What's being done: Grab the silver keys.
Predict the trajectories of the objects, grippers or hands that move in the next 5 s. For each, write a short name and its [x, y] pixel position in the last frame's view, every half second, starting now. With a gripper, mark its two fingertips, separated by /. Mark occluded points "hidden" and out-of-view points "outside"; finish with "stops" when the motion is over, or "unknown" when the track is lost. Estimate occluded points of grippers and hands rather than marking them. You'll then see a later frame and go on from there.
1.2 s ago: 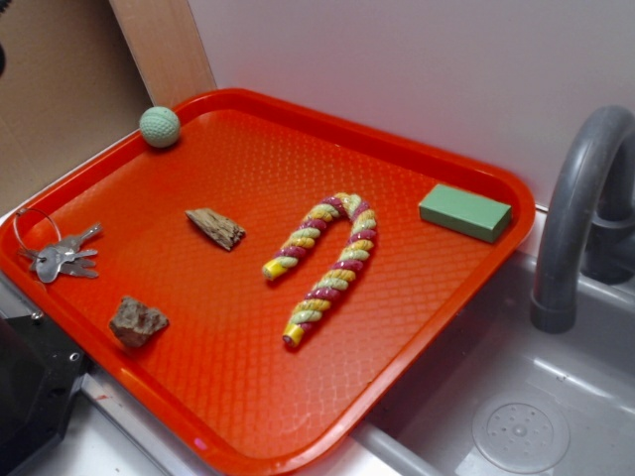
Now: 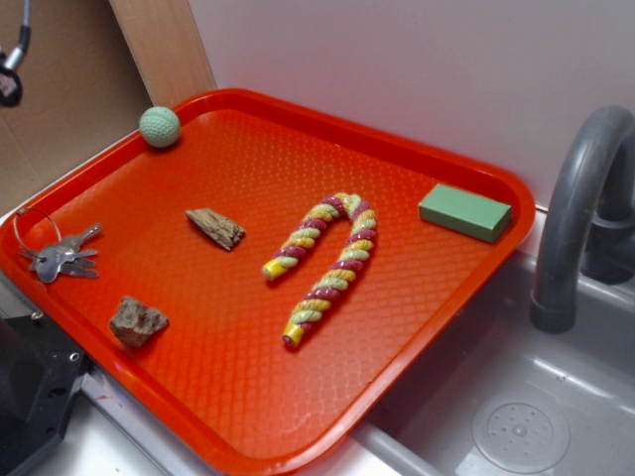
silver keys on a ring: [60, 253] [60, 253] [60, 253] [60, 253] [59, 253] [59, 254] [60, 254] [60, 255] [64, 253] [71, 244] [84, 148]
robot's right gripper: outside outside/[4, 126] outside/[4, 127] outside/[41, 182] [37, 225]/[97, 217] [40, 227]/[102, 223] [37, 217]/[100, 213] [54, 229]/[101, 228] [76, 228]/[97, 228] [79, 210]/[97, 211] [83, 100]/[101, 101]

